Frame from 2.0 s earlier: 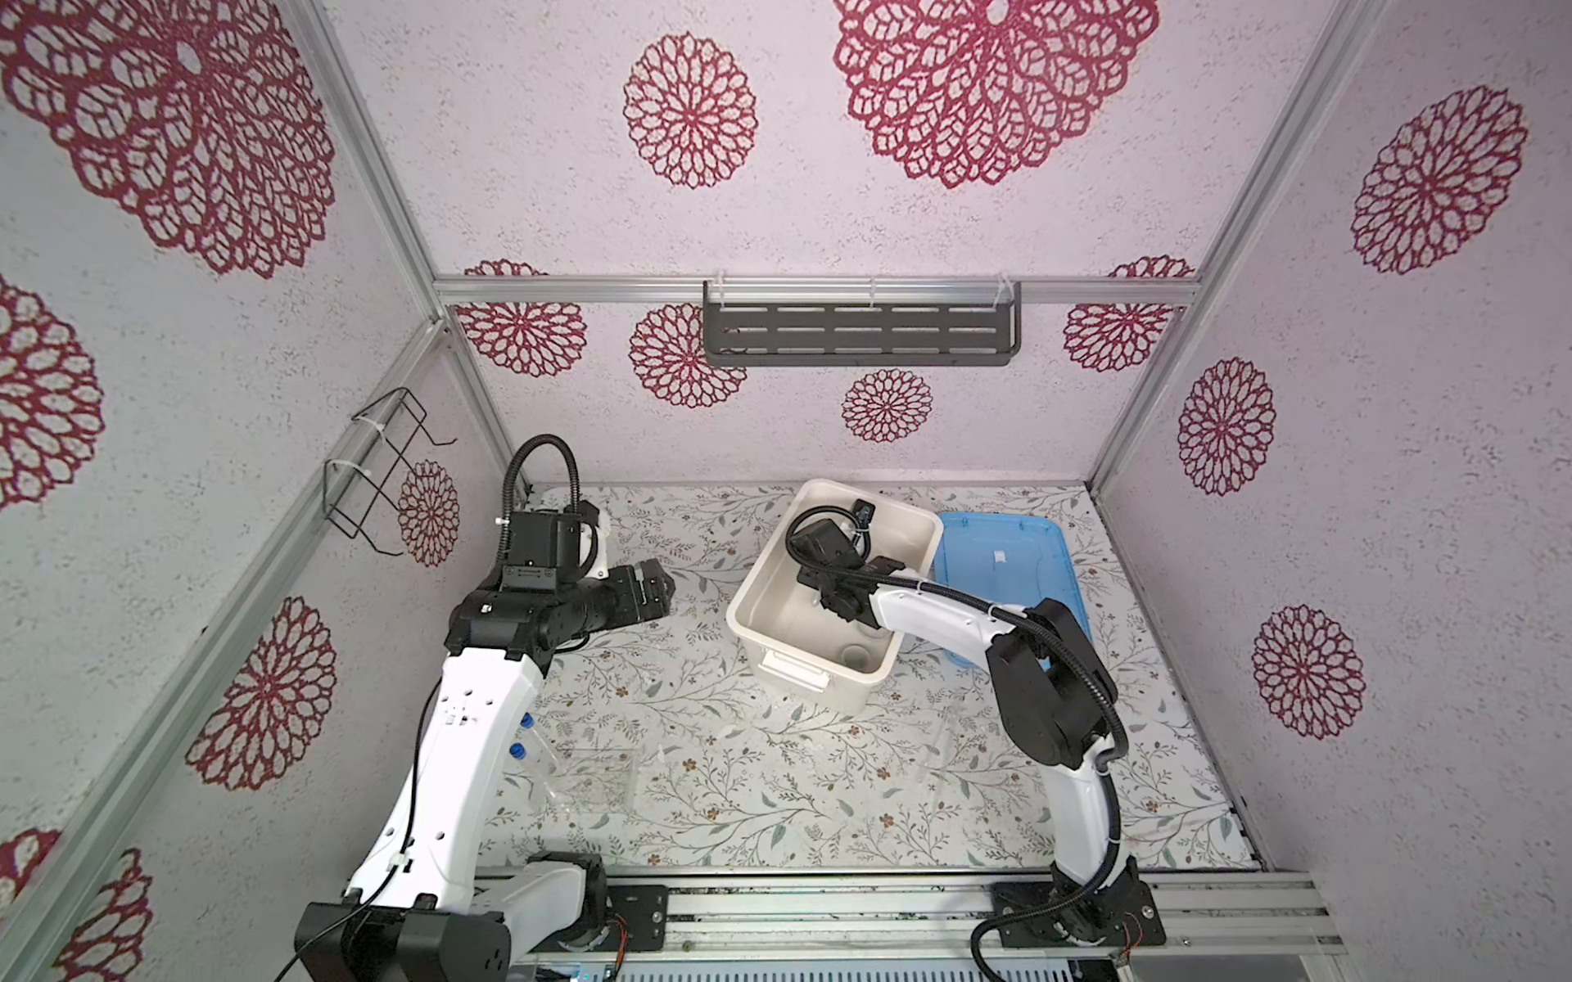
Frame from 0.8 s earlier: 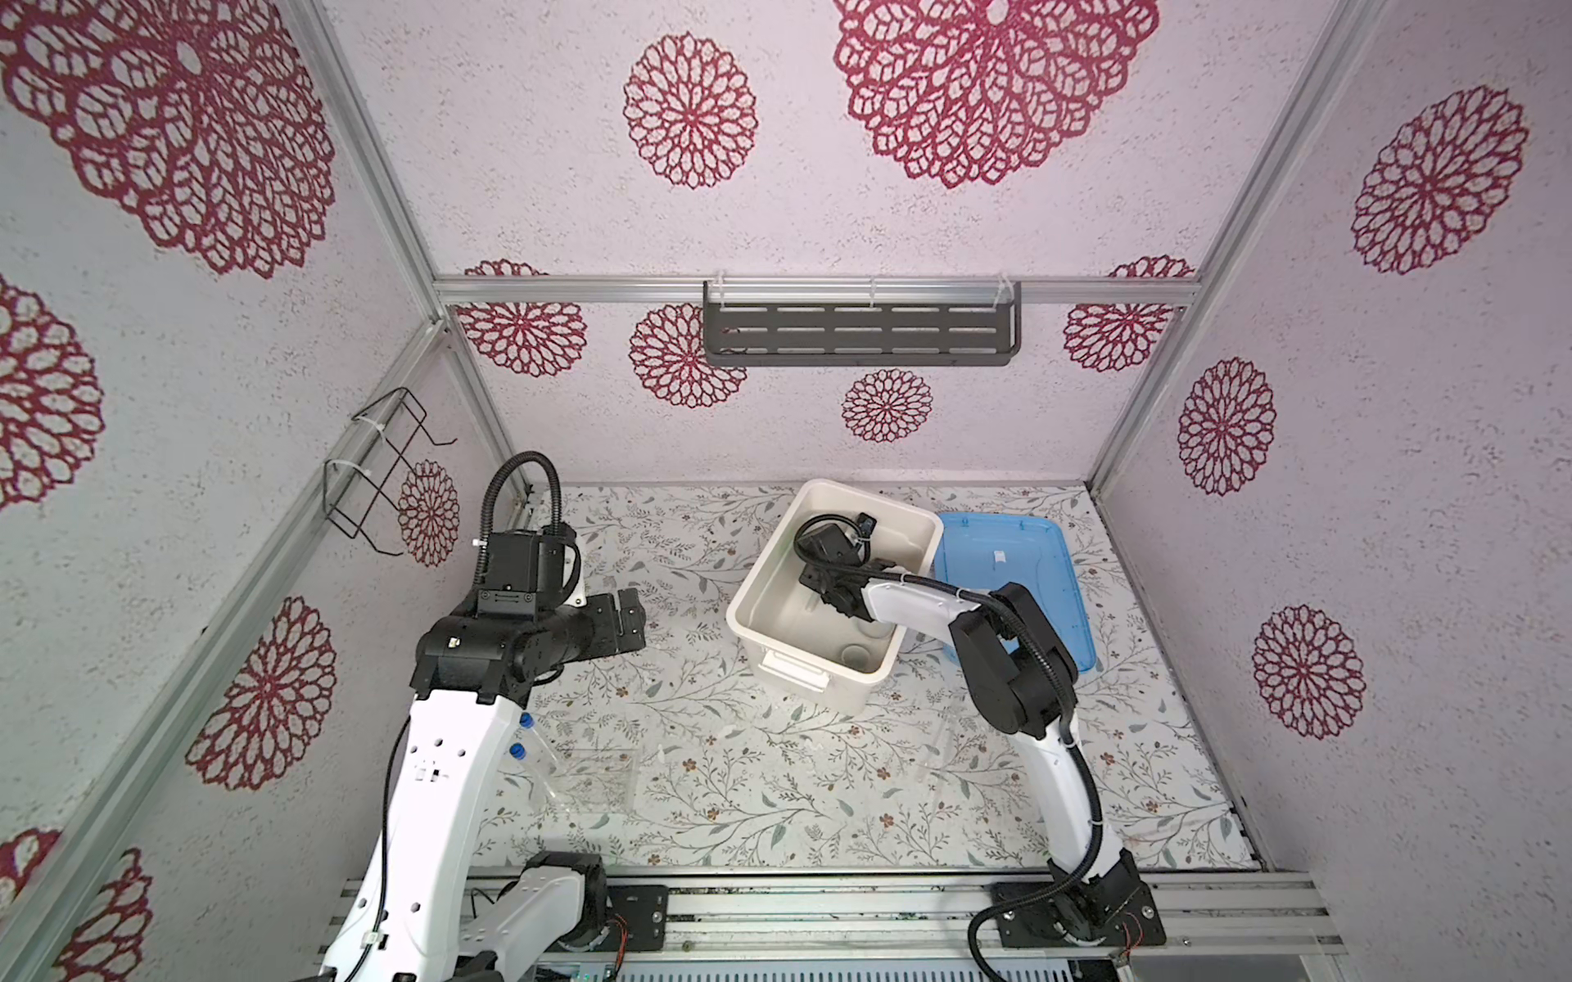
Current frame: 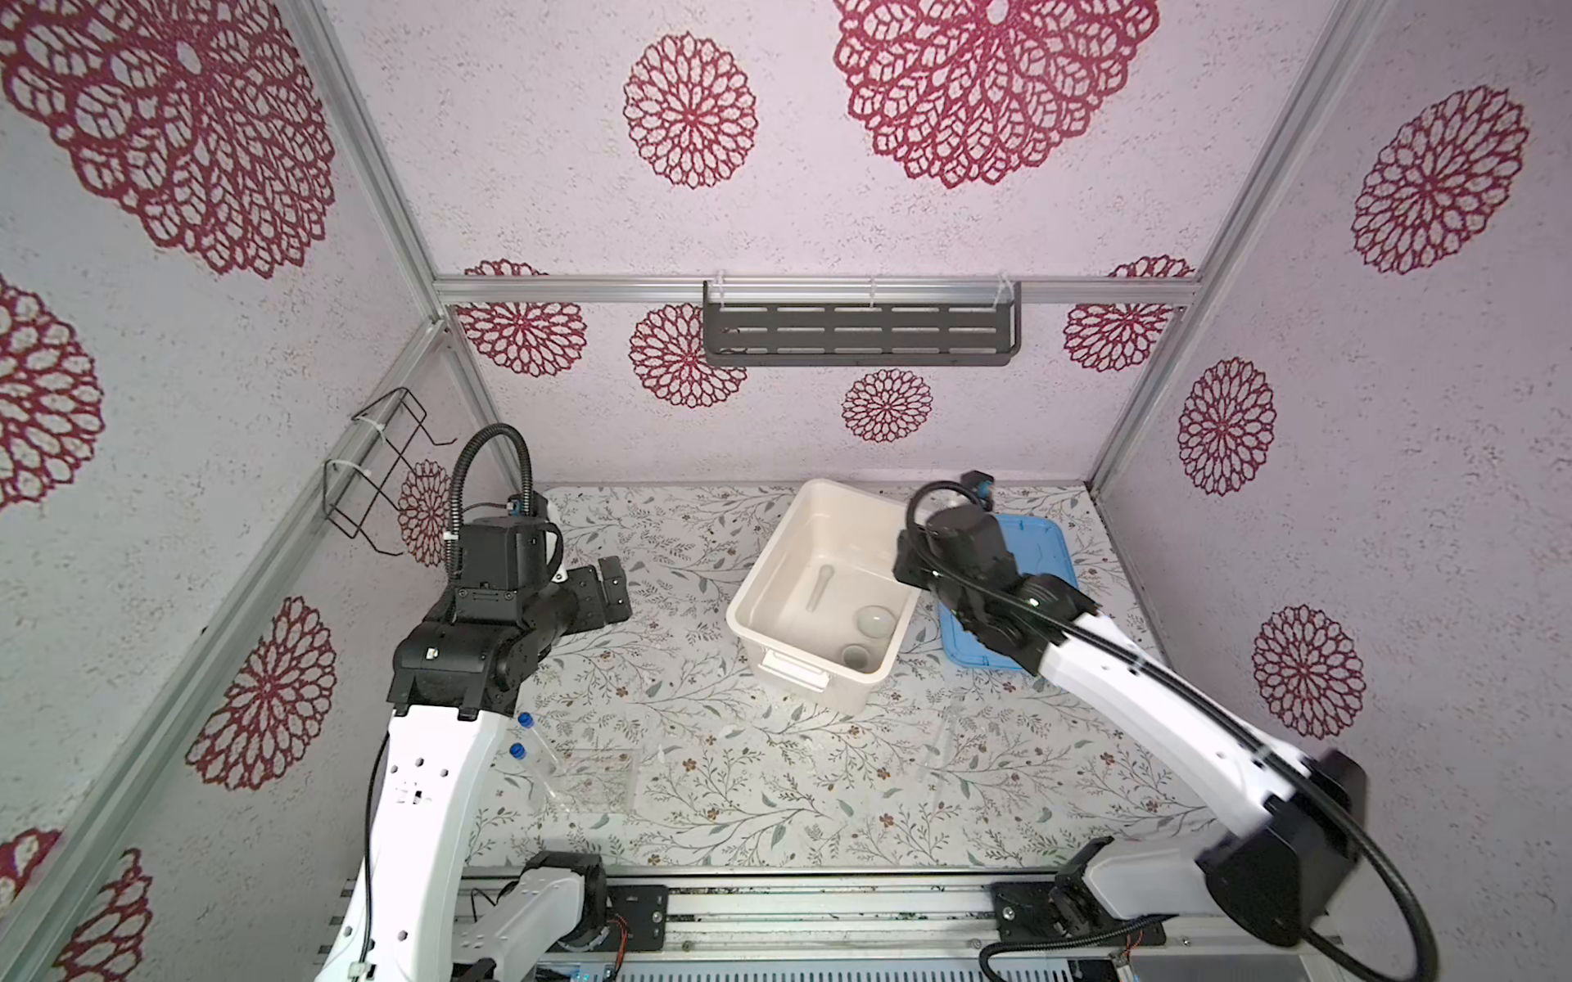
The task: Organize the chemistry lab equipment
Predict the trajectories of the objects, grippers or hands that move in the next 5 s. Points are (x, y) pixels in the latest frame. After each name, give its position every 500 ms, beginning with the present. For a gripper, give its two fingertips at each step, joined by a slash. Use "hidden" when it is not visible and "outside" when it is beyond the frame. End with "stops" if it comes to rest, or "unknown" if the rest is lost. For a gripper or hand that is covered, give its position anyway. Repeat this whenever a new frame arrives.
robot's left gripper: (547, 592)/(623, 576) (565, 577)/(637, 561) (568, 583)/(640, 566) (576, 589)/(647, 572) (579, 590)/(649, 573) (607, 575)/(669, 553) (615, 597)/(675, 573) (624, 584)/(681, 559) (611, 582)/(666, 553) (595, 588)/(654, 561) (589, 598)/(650, 573)
robot's right gripper: (903, 536)/(933, 546) (974, 689)/(1001, 701) (953, 706)/(980, 716) (954, 706)/(971, 713) (960, 706)/(973, 712) (972, 700)/(983, 705) (1004, 640)/(1014, 644) (975, 540)/(984, 541) (842, 511)/(851, 509) (844, 496)/(852, 499) (844, 555)/(850, 558)

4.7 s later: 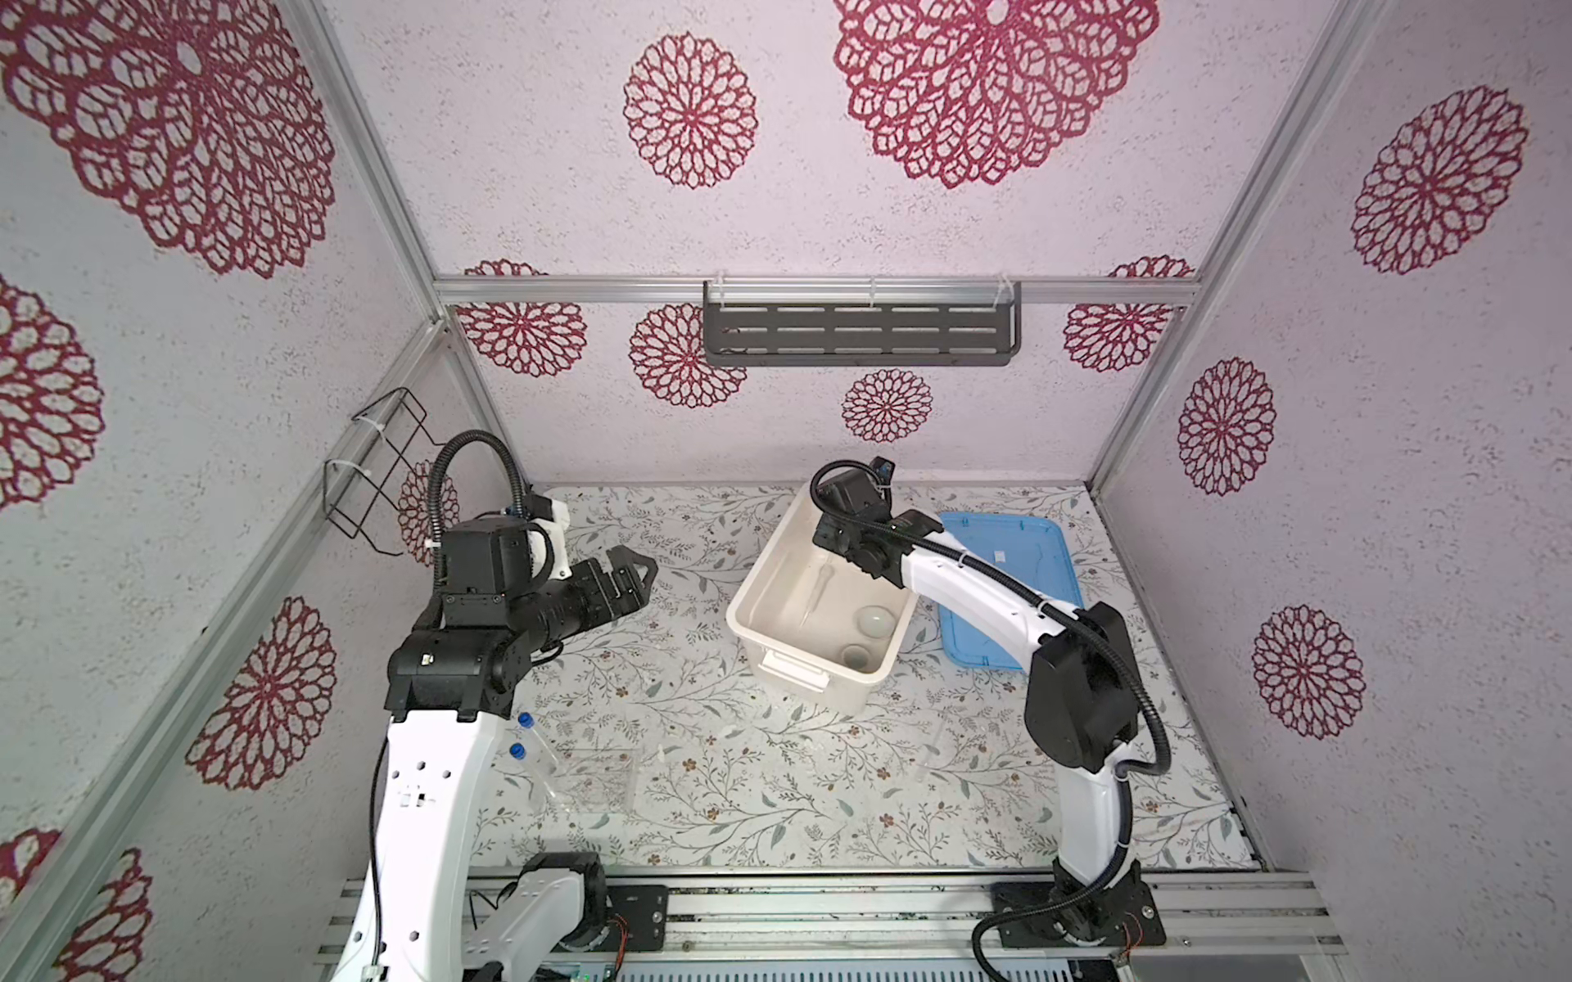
robot's right gripper: (840, 525)/(847, 528) (848, 561)/(855, 564) (845, 570)/(863, 579) (855, 498)/(879, 509) (918, 559)/(948, 559) (939, 713)/(964, 726) (912, 755)/(938, 769) (916, 770)/(933, 779) (922, 771)/(929, 774) (914, 724)/(921, 727) (865, 599)/(871, 601)

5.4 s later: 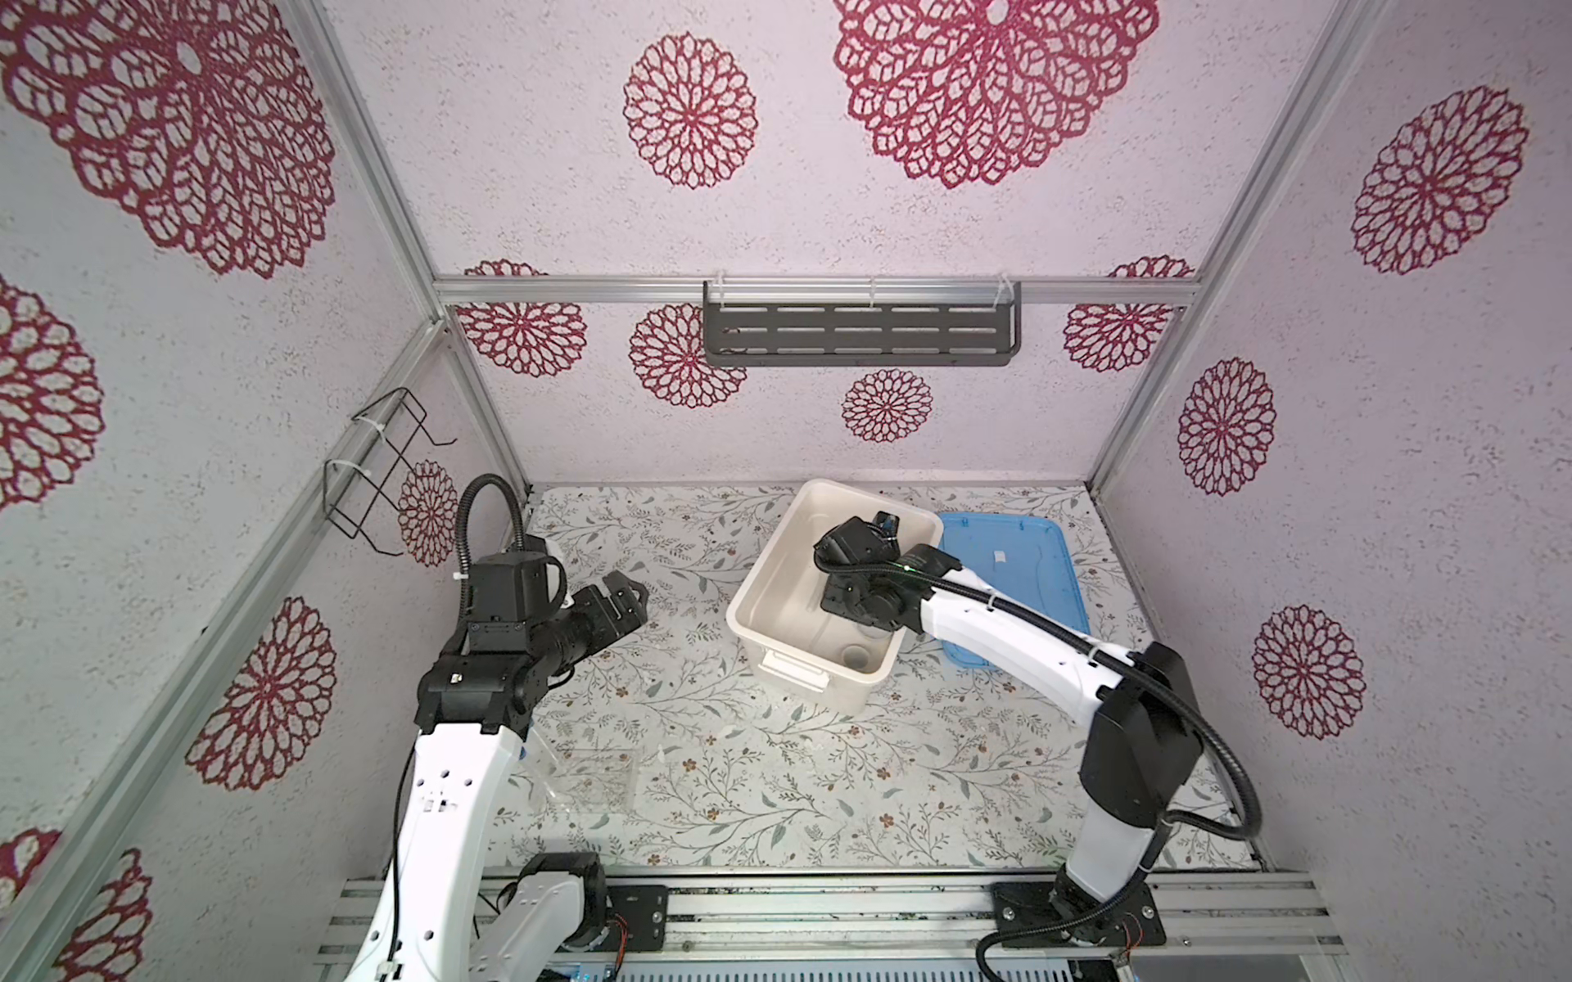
robot's left gripper: (589, 626)/(645, 591) (589, 637)/(645, 601) (589, 640)/(646, 604) (588, 639)/(645, 604) (601, 623)/(657, 592) (669, 635)/(731, 630) (651, 638)/(716, 634) (630, 641)/(698, 634) (624, 544)/(695, 531) (627, 520)/(695, 500) (615, 517)/(683, 494)
robot's right gripper: (847, 596)/(851, 598) (783, 612)/(788, 614) (775, 632)/(784, 637) (776, 595)/(804, 617) (838, 520)/(868, 547) (965, 593)/(994, 619) (1012, 645)/(1030, 675) (1018, 659)/(1025, 684) (1017, 649)/(1019, 664) (1018, 634)/(1017, 640) (1017, 645)/(1016, 648)

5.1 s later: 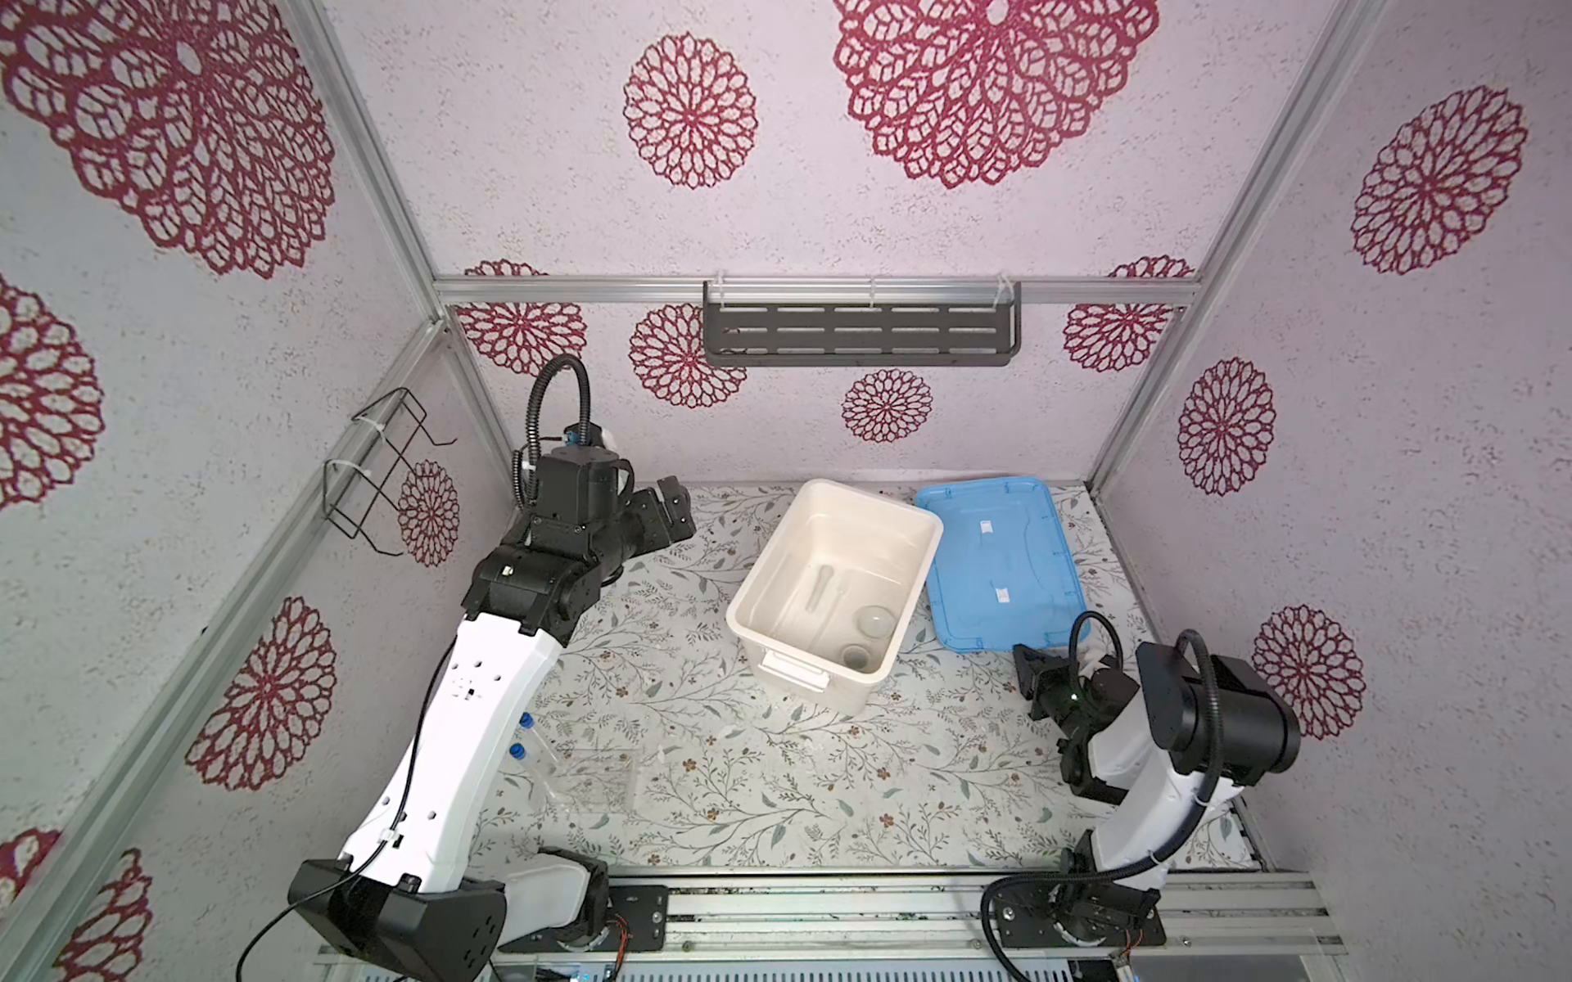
blue plastic lid: (1000, 562) (1017, 545) (1029, 547) (1015, 533) (982, 510) (950, 486) (914, 478) (877, 474) (815, 440) (775, 433) (816, 510)
robot's left gripper: (617, 517)/(684, 494) (709, 529)/(772, 519) (836, 552)/(898, 558) (859, 553)/(920, 558) (871, 546)/(931, 550) (873, 509)/(916, 498) (861, 500)/(886, 497) (838, 512)/(848, 511) (787, 482)/(801, 482) (725, 474)/(742, 482) (754, 535)/(768, 546)
robot's right gripper: (1018, 647)/(1017, 650) (1036, 644)/(1036, 647) (1049, 656)/(1049, 657) (1060, 652)/(1060, 653) (1055, 625)/(1054, 626) (1008, 594)/(1008, 595) (961, 587)/(961, 589) (927, 575)/(929, 586) (925, 561)/(928, 577) (926, 511)/(938, 525) (943, 506)/(957, 519)

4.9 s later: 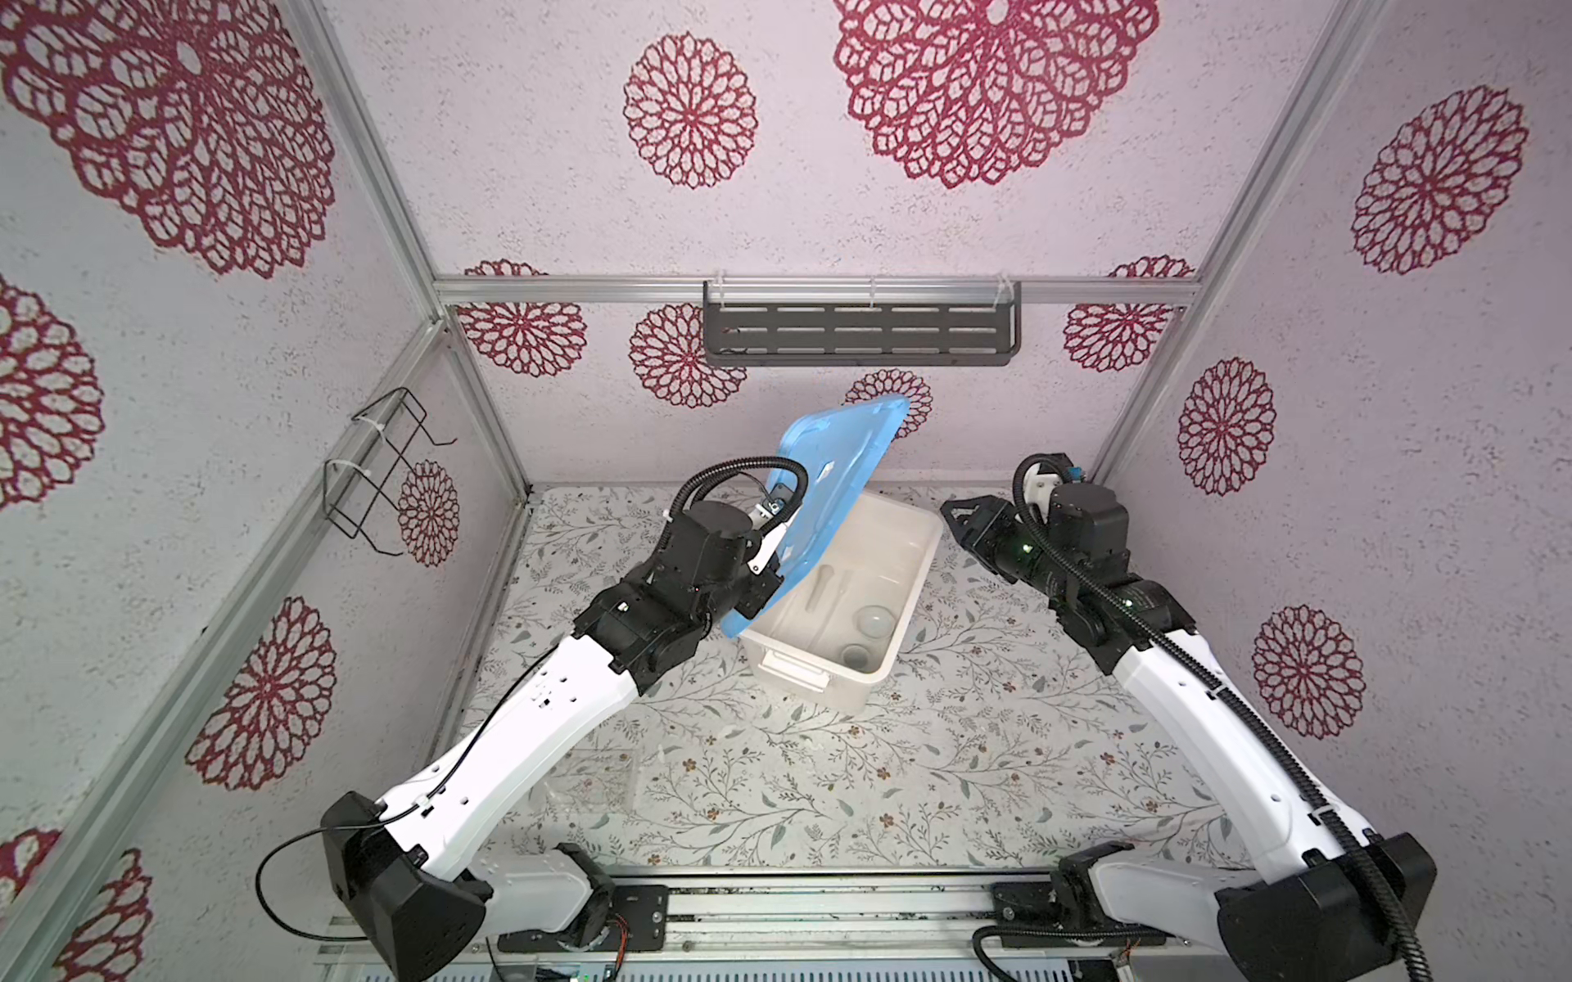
blue plastic lid: (811, 513) (836, 495) (859, 482) (863, 484) (853, 488) (843, 502) (860, 497) (899, 501) (911, 522) (897, 541) (881, 547)
robot's left gripper: (755, 535)/(769, 547) (757, 526)/(772, 541) (780, 503)/(791, 524) (781, 496)/(789, 517) (803, 485)/(807, 506) (809, 488)/(810, 510) (806, 491)/(813, 544) (786, 504)/(844, 566) (742, 518)/(811, 548) (705, 537)/(772, 535) (696, 542)/(756, 521)
robot's right gripper: (943, 506)/(957, 519) (945, 487)/(958, 504) (978, 451)/(985, 474) (964, 452)/(964, 484) (956, 452)/(954, 488) (922, 482)/(922, 505) (929, 490)/(928, 504) (946, 505)/(945, 517) (942, 551)/(943, 567) (922, 592)/(926, 612) (877, 610)/(888, 635)

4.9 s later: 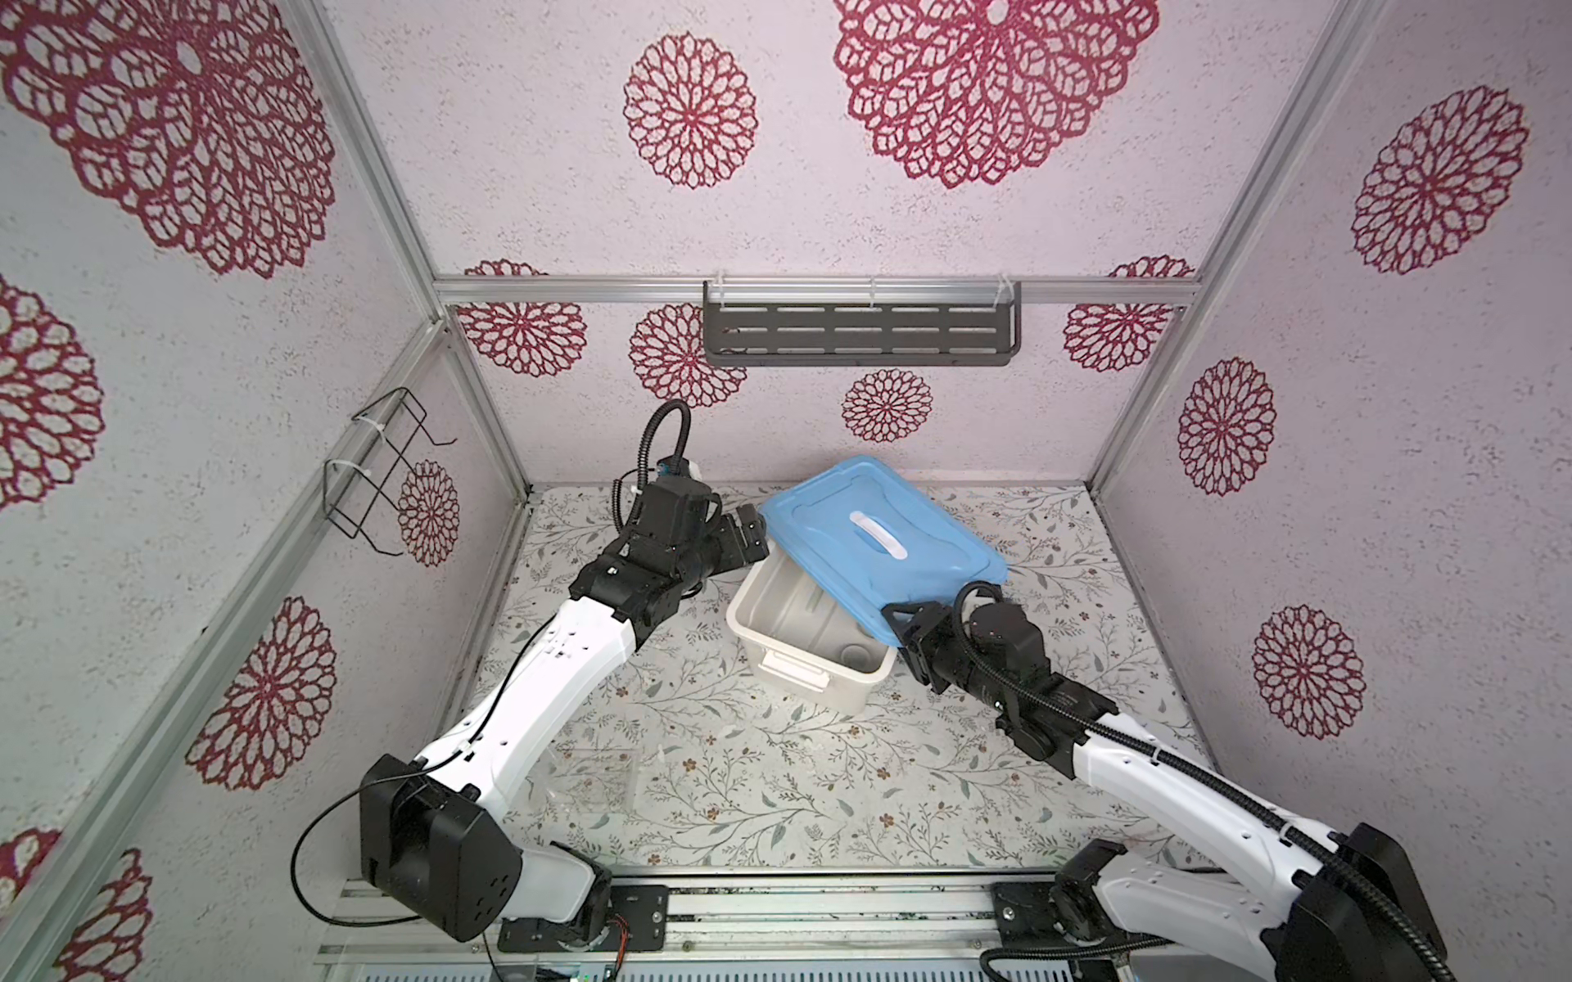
blue plastic lid: (882, 547) (877, 546) (875, 546) (875, 550) (876, 554) (877, 555) (854, 568) (839, 574) (820, 585) (794, 602) (787, 604)
white plastic bin: (835, 592) (835, 592) (835, 592) (835, 592) (835, 592) (832, 595) (804, 608) (791, 614) stops
robot's left gripper: (699, 541)/(760, 520) (699, 553)/(757, 531) (698, 556)/(754, 533) (698, 560)/(754, 537) (689, 563)/(746, 540) (673, 562)/(730, 538) (691, 563)/(745, 538) (698, 580)/(751, 556) (681, 581)/(736, 560) (655, 607)/(712, 586) (650, 617)/(707, 597)
robot's right gripper: (884, 609)/(892, 632) (850, 628)/(867, 654) (819, 655)/(844, 676) (872, 531)/(905, 539) (858, 530)/(885, 527) (858, 539)/(878, 535) (839, 550)/(854, 549) (832, 554)/(847, 556) (822, 554)/(836, 559) (794, 575)/(805, 586) (795, 572)/(805, 586)

